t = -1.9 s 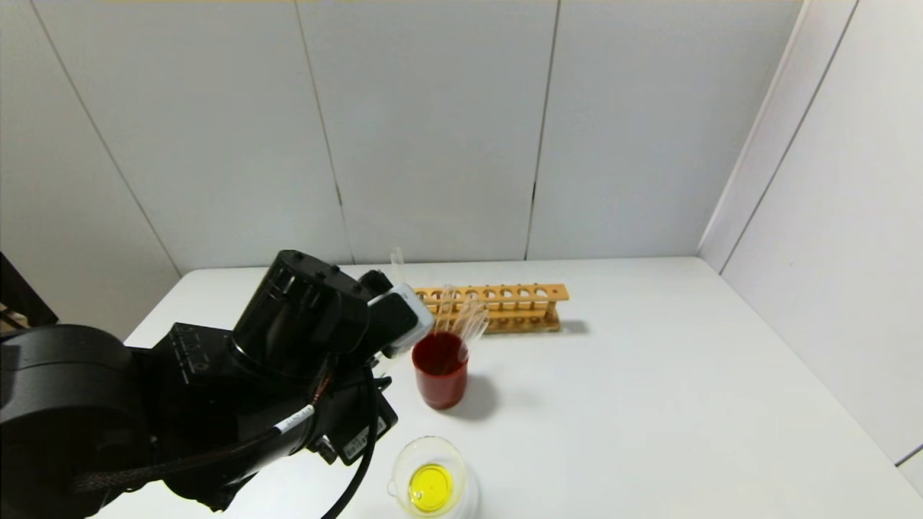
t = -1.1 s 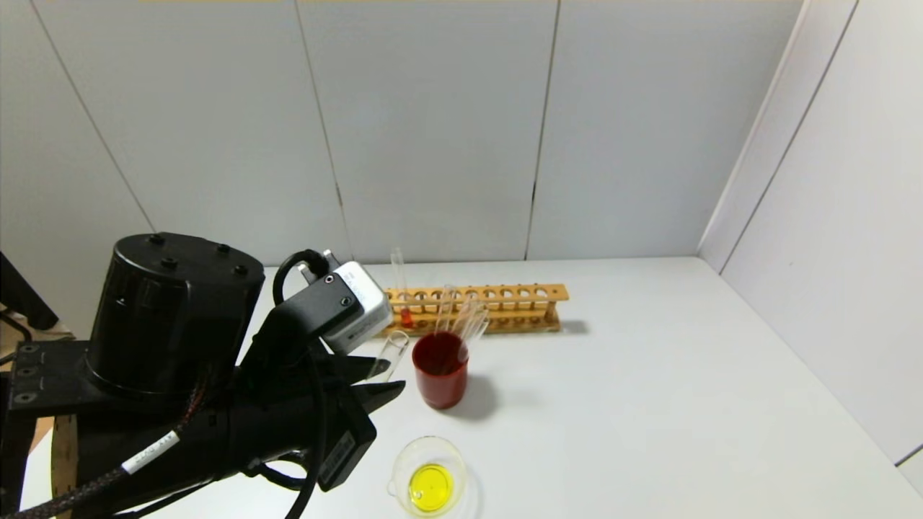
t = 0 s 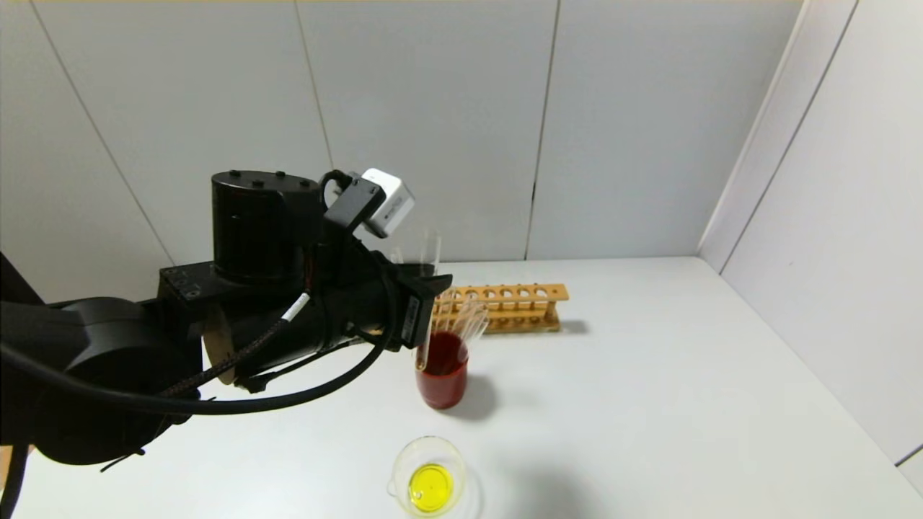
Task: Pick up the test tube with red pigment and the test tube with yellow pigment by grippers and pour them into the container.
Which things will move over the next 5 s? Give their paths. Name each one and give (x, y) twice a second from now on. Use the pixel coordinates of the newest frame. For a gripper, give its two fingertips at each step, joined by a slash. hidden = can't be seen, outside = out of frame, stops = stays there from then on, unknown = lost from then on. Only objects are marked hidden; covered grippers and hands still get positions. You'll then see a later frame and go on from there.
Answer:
empty clear test tube: (427, 301) (427, 292) (428, 298) (431, 305) (431, 313) (431, 315) (431, 314) (431, 322) (431, 342) stops
robot's left gripper: (437, 276)/(447, 282) (435, 265)/(444, 270) (435, 274)/(444, 278) (438, 281)/(447, 284) (437, 289)/(445, 292) (437, 295)/(445, 298) (437, 290)/(445, 293) (437, 298)/(446, 301) (423, 296)/(456, 310) (409, 277)/(460, 299) (348, 238)/(409, 259)

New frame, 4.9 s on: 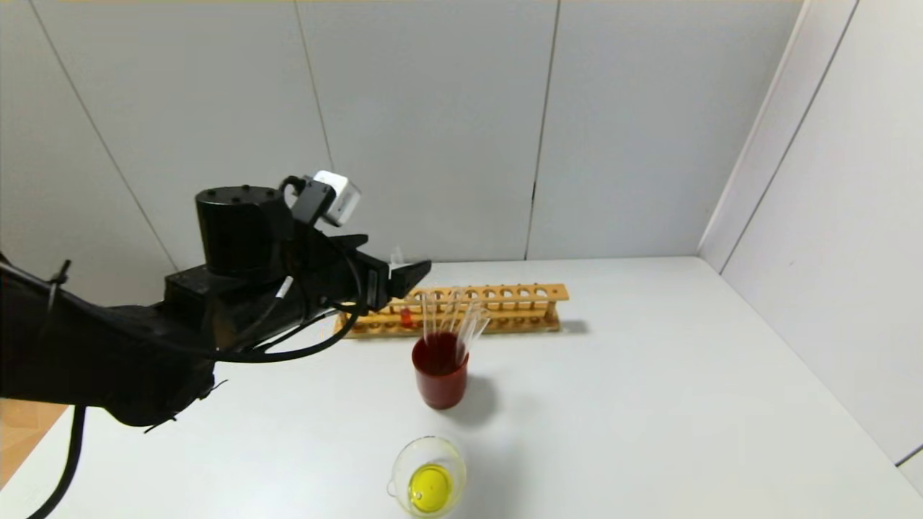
robot's left gripper: (371, 244)/(428, 267) (272, 245)/(346, 259) (243, 279)/(321, 293) (234, 294)/(312, 304) (237, 291)/(315, 302) (285, 271)/(355, 285) (333, 269)/(393, 279) (346, 277)/(401, 287) (356, 272)/(410, 279) (362, 277)/(415, 285) (365, 277)/(418, 286)

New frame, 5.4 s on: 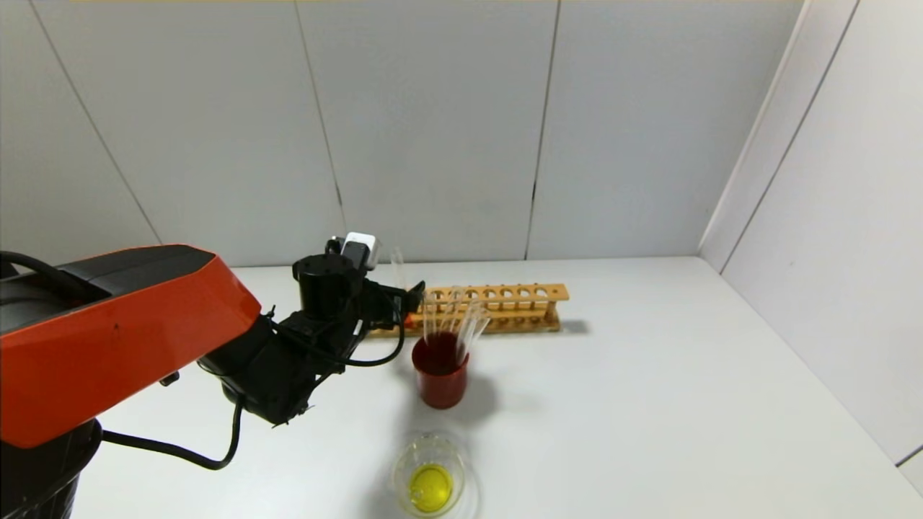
test tube with red pigment: (402, 288) (402, 288) (402, 288) (402, 288) (402, 288) (400, 279) (393, 253) (370, 229) (325, 231) (267, 265) (216, 336)
robot's left gripper: (369, 276)/(422, 286) (375, 275)/(428, 287) (372, 275)/(425, 287) (372, 273)/(421, 283) (389, 278)/(404, 281) (394, 276)/(402, 278) (391, 252)/(399, 255) (375, 210)/(384, 212) (337, 189)/(348, 192) (261, 250)/(274, 256) (197, 344)/(209, 353)

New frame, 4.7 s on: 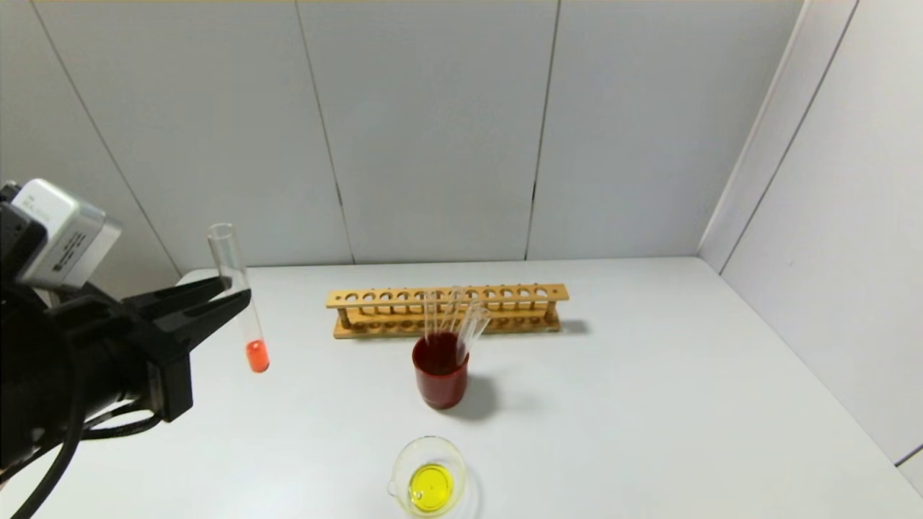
test tube with red pigment: (239, 298) (204, 355) (251, 369) (299, 386) (327, 398) (337, 405) (342, 412) (346, 419) (350, 428) stops
robot's left gripper: (234, 285)/(246, 292) (192, 352)/(204, 361) (239, 361)/(250, 372) (319, 372)/(328, 385) (335, 387)/(341, 401) (344, 394)/(348, 408) (359, 411)/(361, 426) (360, 418)/(360, 432) (360, 424)/(359, 437) (363, 434)/(361, 447) (368, 433)/(364, 446)

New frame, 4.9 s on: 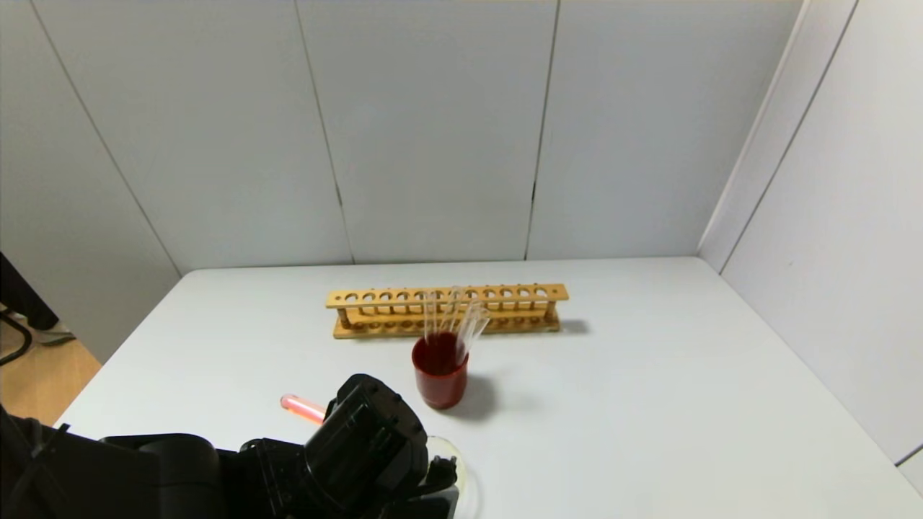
test tube with red pigment: (355, 431) (357, 431) (358, 431) (358, 430) (362, 430) (367, 425) (367, 421) (367, 418) stops
robot's left gripper: (367, 434)/(363, 447) (369, 435)/(365, 448) (369, 439)/(364, 452) (369, 439)/(364, 452) (374, 438)/(368, 451) (379, 433)/(374, 445) (384, 429)/(379, 441) (381, 423)/(375, 434) stops

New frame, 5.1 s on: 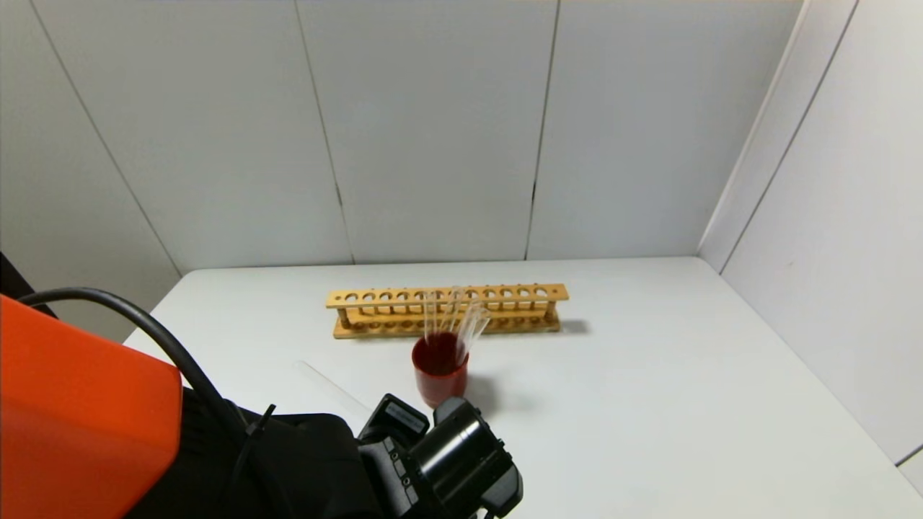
test tube with red pigment: (365, 412) (366, 412) (368, 412) (365, 407) (366, 405) (363, 401) (351, 399) (336, 402) hidden hidden (381, 372)
robot's left gripper: (380, 422)/(374, 433) (380, 426)/(373, 437) (383, 424)/(375, 435) (380, 420)/(372, 431) (383, 417)/(375, 428) (381, 415)/(373, 426) (376, 405)/(370, 418) (359, 405)/(360, 419) (383, 391)/(390, 404) (388, 380)/(399, 390) (387, 340)/(400, 346)

